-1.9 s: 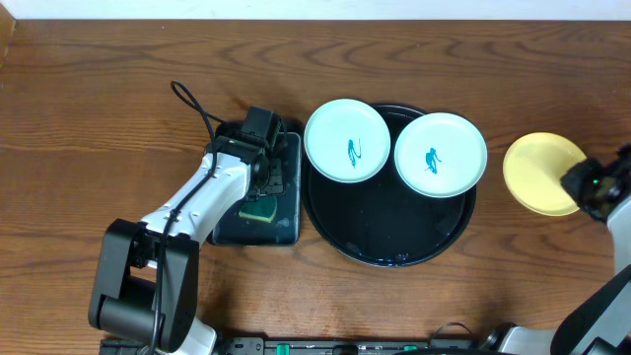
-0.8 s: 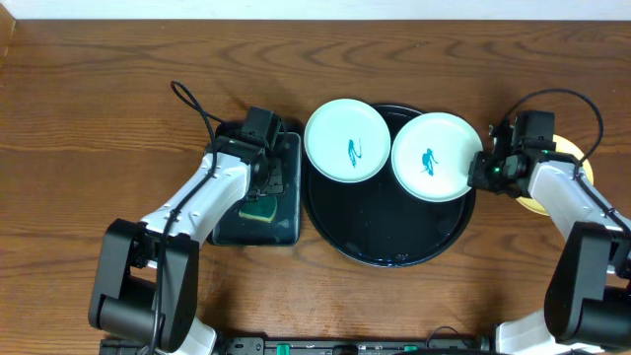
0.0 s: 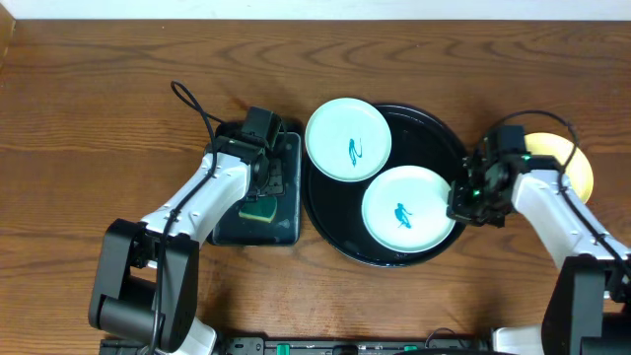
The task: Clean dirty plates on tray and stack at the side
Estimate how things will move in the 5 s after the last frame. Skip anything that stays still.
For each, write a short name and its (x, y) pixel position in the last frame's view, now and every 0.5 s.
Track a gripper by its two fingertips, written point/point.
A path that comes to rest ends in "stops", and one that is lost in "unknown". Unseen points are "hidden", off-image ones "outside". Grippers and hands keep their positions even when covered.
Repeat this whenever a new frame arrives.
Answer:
mint plate with blue scribble: (408, 209) (387, 208) stops
green and yellow sponge: (259, 197) (259, 197) (259, 197) (259, 197) (258, 196) (260, 195) (262, 193) (261, 188) (261, 183) stops
robot's left gripper: (244, 186)/(273, 185) (244, 187)/(272, 186) (244, 187)/(272, 186) (249, 188)/(277, 186) (255, 196)/(258, 196) (245, 186)/(271, 185) (248, 192)/(271, 191) (261, 192)/(263, 192) (255, 173)/(257, 173) stops
robot's right gripper: (450, 216)/(450, 216) (428, 206)/(431, 207) (427, 212)/(429, 212) stops

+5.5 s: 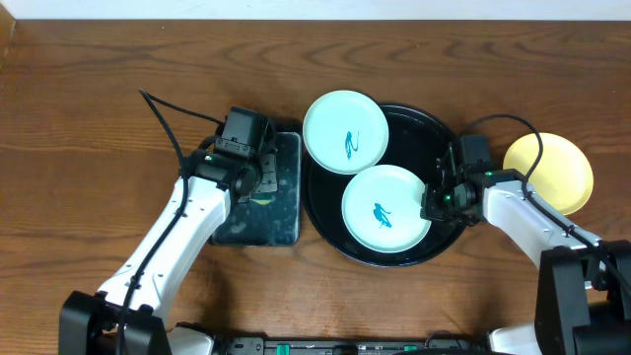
green and yellow sponge: (260, 180) (260, 180) (260, 170) (260, 139) (260, 126) (260, 129) (260, 162) (278, 177) (342, 176) (382, 198) (378, 201)
robot's left gripper: (254, 175)/(257, 175) (254, 175)/(257, 174) (255, 171)/(258, 171) (252, 121)/(255, 120) (251, 121)/(255, 120) (251, 121)/(255, 120) (247, 166)/(251, 166) (267, 173)/(270, 173) (353, 169)/(356, 169) (385, 203)/(389, 204) (358, 200)/(361, 201)

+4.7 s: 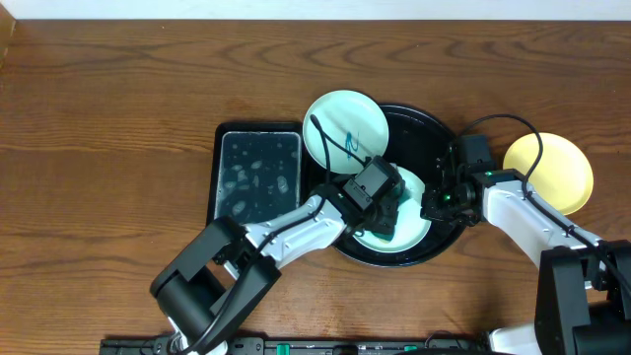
green and yellow sponge: (385, 212) (373, 193) (391, 198) (375, 196) (388, 183) (392, 195) (371, 185) (399, 180) (387, 176) (375, 171) (391, 190)
robot's left gripper: (386, 213)/(389, 214) (360, 194)/(363, 195) (395, 194)/(398, 194) (373, 202)/(376, 203) (381, 176)/(384, 176) (392, 197)/(395, 198) (363, 182)/(366, 183) (403, 183)/(406, 183) (381, 197)/(384, 198) (370, 171)/(373, 172) (389, 179)/(392, 179)

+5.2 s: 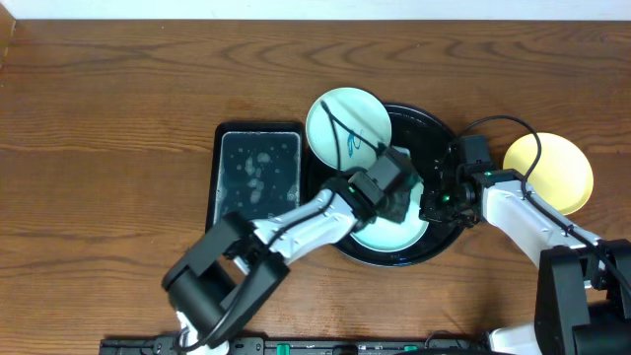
mint plate with blue scribble: (385, 208) (385, 208) (385, 207) (385, 207) (385, 207) (386, 208) (386, 208) (406, 193) (414, 190) (418, 185) (423, 190)
green and yellow sponge: (397, 197) (384, 205) (383, 197) (372, 193) (356, 189) (319, 182) (282, 176) (263, 172) stops
robot's left gripper: (396, 195)/(399, 196) (376, 206)/(379, 207) (383, 200)/(386, 200) (387, 208)/(390, 208) (357, 190)/(360, 190) (329, 184)/(332, 185) (278, 175)/(281, 174) (255, 169)/(259, 169) stops
robot's right gripper: (425, 213)/(425, 213) (425, 213)/(425, 213) (425, 213)/(425, 213) (425, 213)/(425, 213) (424, 213)/(425, 214) (424, 213)/(424, 213) (425, 213)/(425, 213) (454, 194)/(454, 194) (458, 194)/(458, 194) (462, 204)/(462, 204) (464, 179)/(464, 179)

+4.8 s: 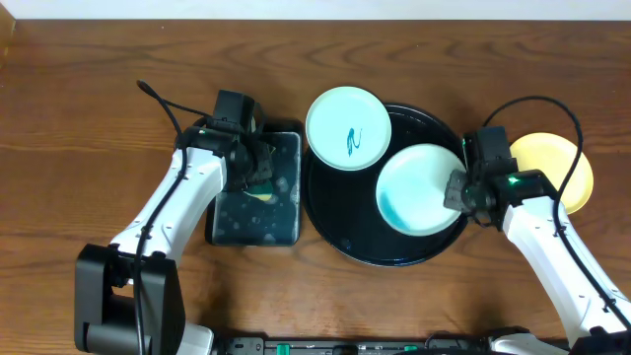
mint plate with blue scribble: (422, 189) (424, 190) (427, 180) (434, 159) (436, 147) (440, 143) stops
robot's left gripper: (254, 173)/(258, 173) (254, 175)/(258, 174) (255, 175)/(258, 174) (252, 179)/(267, 176) (246, 180)/(266, 177) (245, 180)/(266, 177) (247, 185)/(264, 182) (256, 185)/(258, 185) (253, 180)/(255, 179) (247, 185)/(262, 183) (249, 185)/(264, 183)
robot's right gripper: (465, 194)/(465, 194) (468, 195)/(468, 195) (471, 179)/(471, 179) (482, 157)/(482, 157) (473, 144)/(473, 144) (477, 140)/(477, 140) stops

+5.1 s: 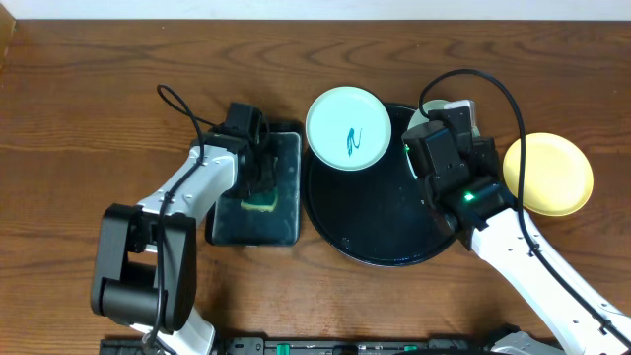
mint plate with blue scribble: (442, 145) (442, 145) (450, 130) (441, 124) (423, 129) (464, 136) (507, 146) (549, 168) stops
robot's right gripper: (479, 142)/(479, 142) (479, 142)/(479, 142) (487, 129)/(487, 129) (472, 114)/(472, 114) (451, 112)/(451, 112) (485, 117)/(485, 117) (562, 157)/(562, 157) (600, 193)/(600, 193) (563, 181)/(574, 191) (499, 152)/(514, 162) (446, 125)/(464, 128)

